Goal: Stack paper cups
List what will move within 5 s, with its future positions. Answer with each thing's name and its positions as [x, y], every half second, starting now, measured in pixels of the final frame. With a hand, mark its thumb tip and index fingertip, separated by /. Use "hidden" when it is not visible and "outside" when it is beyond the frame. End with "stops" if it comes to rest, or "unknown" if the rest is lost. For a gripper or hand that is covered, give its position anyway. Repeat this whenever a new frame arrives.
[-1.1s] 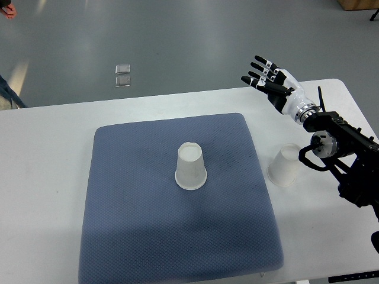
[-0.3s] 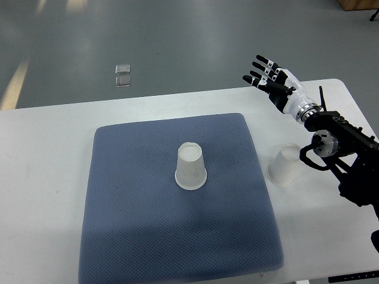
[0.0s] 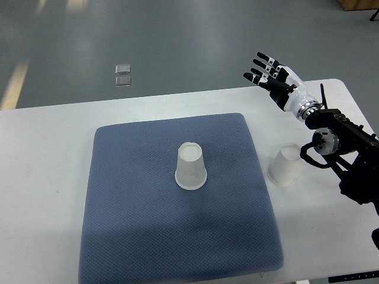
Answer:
white paper cup: [285, 165] [285, 165] [285, 165] [285, 165] [285, 165] [285, 165] [285, 164] [257, 137] [222, 104] [197, 125] [197, 136]
right robot hand: [244, 75]/[258, 54] [265, 76]/[273, 47] [282, 100]/[278, 67] [292, 134]/[275, 101] [302, 168]/[272, 135] [298, 169]/[272, 143] [294, 163]/[276, 146] [268, 135]/[248, 118] [236, 102]/[212, 84] [210, 122]/[183, 107] [207, 134]/[181, 121]

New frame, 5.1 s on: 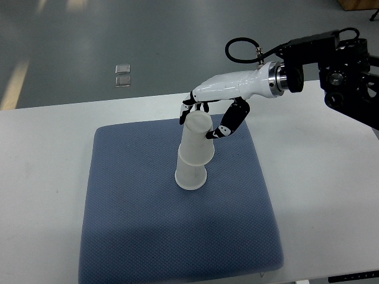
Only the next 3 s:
white paper cup: [197, 138] [194, 141] [188, 145] [189, 144] [188, 148] [189, 157] [191, 163]
right robot hand: [207, 136]/[181, 124] [203, 139]/[177, 126] [198, 142]/[172, 130] [198, 141]/[172, 129] [197, 146]/[172, 134] [202, 121]/[174, 88] [206, 102]/[176, 54]

